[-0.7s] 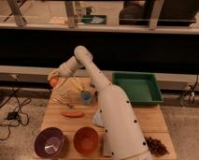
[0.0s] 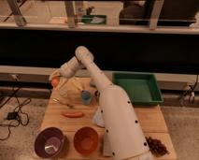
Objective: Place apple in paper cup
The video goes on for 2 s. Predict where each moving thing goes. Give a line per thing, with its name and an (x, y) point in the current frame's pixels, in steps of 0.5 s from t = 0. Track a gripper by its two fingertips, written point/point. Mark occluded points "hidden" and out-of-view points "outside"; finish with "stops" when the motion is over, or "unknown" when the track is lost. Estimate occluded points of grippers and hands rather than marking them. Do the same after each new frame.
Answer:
red apple: (55, 82) (55, 82) (57, 84) (58, 85) (58, 85)
robot's right gripper: (54, 86)/(51, 82) (57, 90)/(48, 77) (59, 91)/(47, 75) stops

